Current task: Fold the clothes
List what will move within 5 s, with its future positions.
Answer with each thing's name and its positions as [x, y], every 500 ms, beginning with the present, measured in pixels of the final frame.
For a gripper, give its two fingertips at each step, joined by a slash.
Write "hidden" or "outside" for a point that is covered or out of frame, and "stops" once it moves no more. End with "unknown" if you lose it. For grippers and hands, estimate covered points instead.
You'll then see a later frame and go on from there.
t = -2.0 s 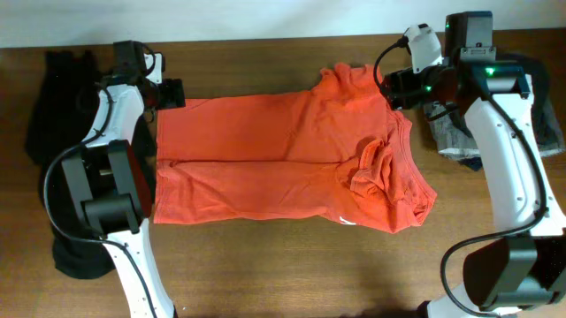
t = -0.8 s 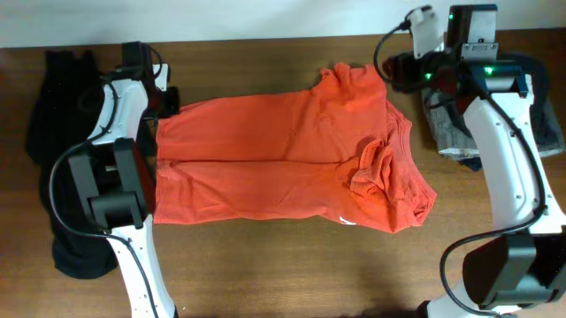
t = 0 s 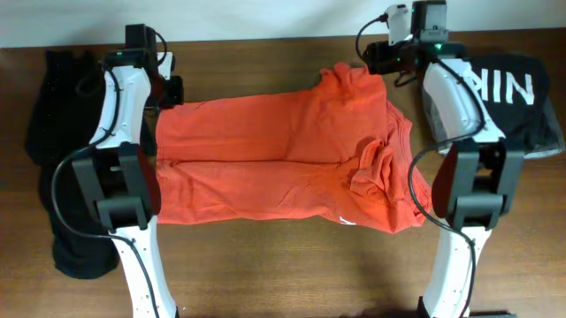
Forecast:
red t-shirt: [299, 155] [299, 155] [299, 155] [297, 153] [294, 155] [294, 159] [296, 161] [292, 171] stops
robot's left gripper: [172, 102]/[172, 102] [170, 102]/[170, 102] [169, 101]/[169, 101] [159, 98]/[159, 98] [143, 90]/[143, 90] [150, 126]/[150, 126] [150, 134]/[150, 134] [151, 141]/[151, 141] [153, 157]/[153, 157] [153, 172]/[160, 171] [136, 169]/[177, 165]
robot's right gripper: [363, 56]/[387, 52] [358, 74]/[381, 71] [367, 65]/[371, 65] [381, 50]/[381, 50] [404, 74]/[405, 74] [403, 81]/[403, 81] [421, 90]/[421, 90] [407, 151]/[408, 151] [401, 177]/[401, 177] [398, 174]/[402, 175] [397, 164]/[423, 168]

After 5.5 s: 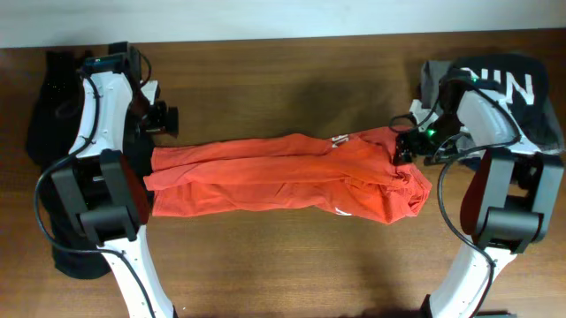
red t-shirt: [290, 175] [290, 175] [290, 173] [296, 169] [303, 166] [303, 164] [305, 163] [316, 158] [318, 157] [323, 155] [304, 148]
robot's left gripper: [135, 137]/[175, 133] [134, 126]/[173, 123] [134, 126]/[173, 122] [134, 126]/[173, 122] [134, 124]/[173, 121] [134, 124]/[173, 121] [136, 125]/[175, 121] [167, 155]/[204, 148] [188, 186]/[223, 179] [225, 178]/[225, 178] [175, 156]/[175, 156]
robot's right gripper: [395, 165]/[424, 164] [397, 173]/[415, 171] [407, 164]/[408, 164] [438, 112]/[438, 113] [388, 113]/[388, 113] [356, 121]/[356, 120] [368, 117]/[369, 117] [420, 110]/[421, 110] stops

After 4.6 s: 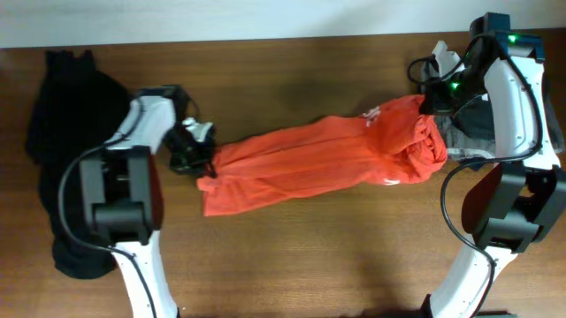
red t-shirt: [325, 155] [299, 147] [313, 145] [329, 144] [339, 143] [344, 143] [345, 144] [345, 144] [335, 143] [307, 142] [296, 144]
robot's left gripper: [214, 176]/[214, 176] [175, 153]/[175, 152] [212, 139]/[213, 139] [247, 117]/[247, 117] [282, 115]/[283, 115] [306, 122]/[306, 122] [300, 119]/[335, 133] [296, 124]/[322, 138] [192, 84]/[231, 83] [173, 86]/[213, 83] [164, 86]/[204, 83]
robot's right gripper: [422, 111]/[423, 111] [419, 110]/[419, 110] [414, 110]/[415, 110] [411, 111]/[411, 111] [411, 112]/[411, 112] [411, 113]/[411, 113] [411, 113]/[411, 113] [410, 112]/[411, 112] [377, 107]/[378, 107] [293, 105]/[294, 104] [254, 141]/[281, 121]

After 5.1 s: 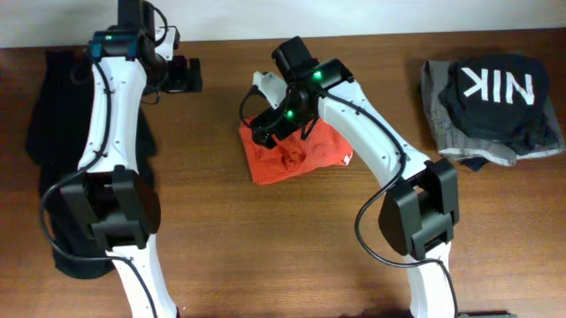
red t-shirt: [295, 145] [295, 144] [295, 144] [288, 147] [275, 151] [276, 149] [277, 149] [276, 151] [270, 160] [274, 158] [278, 155]
robot's left gripper: [160, 86]/[200, 83] [155, 84]/[196, 80] [155, 84]/[196, 80] [153, 84]/[194, 81] [142, 83]/[184, 79] stops
robot's right gripper: [256, 140]/[284, 120] [282, 115]/[305, 103] [285, 114]/[289, 112] [251, 128]/[251, 128] [250, 143]/[279, 127] [276, 139]/[292, 129] [281, 146]/[291, 139] [289, 142]/[289, 142] [263, 185]/[270, 179] [262, 173]/[284, 158] [285, 164]/[306, 153]

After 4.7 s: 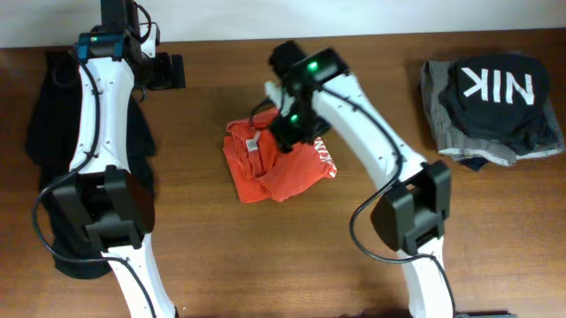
red t-shirt: [278, 155] [278, 154] [277, 154] [281, 151] [285, 149] [287, 149] [287, 149] [288, 150] [289, 150] [305, 134] [363, 87]
robot's left gripper: [140, 83]/[182, 79] [140, 85]/[182, 81] [141, 85]/[183, 81] [141, 85]/[183, 81] [140, 81]/[182, 76] [107, 79]/[150, 70] [77, 87]/[120, 75] [80, 91]/[122, 79] stops
robot's right gripper: [280, 152]/[303, 140] [290, 168]/[310, 157] [302, 179]/[321, 171] [319, 147]/[338, 139] [350, 124]/[374, 118] [297, 140]/[321, 124] [256, 162]/[275, 139] [249, 182]/[265, 156] [259, 175]/[262, 170] [281, 143]/[282, 142] [371, 58]/[372, 57]

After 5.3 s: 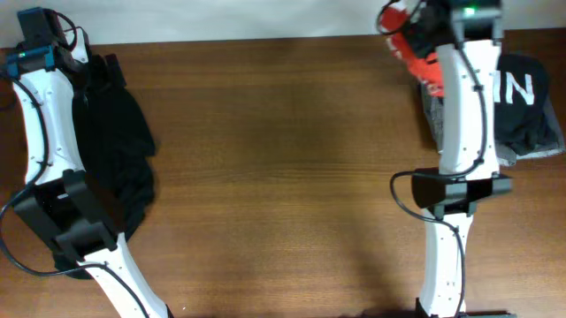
red t-shirt: [423, 53] [450, 50] [478, 47] [491, 60] [516, 49] [521, 28] [518, 29] [511, 47] [502, 89] stops
robot's left gripper: [79, 90]/[121, 77] [79, 89]/[121, 77] [87, 87]/[128, 74] [99, 83]/[139, 72] [101, 77]/[141, 66] [105, 72]/[146, 63] stops
robot's right gripper: [433, 30]/[435, 29] [487, 22]/[488, 20] [541, 10]/[542, 9] [519, 55]/[519, 54] outside outside [563, 8]/[564, 7] [545, 40]/[546, 38] [518, 109]/[540, 74] [506, 108]/[531, 83] [523, 57]/[556, 57]

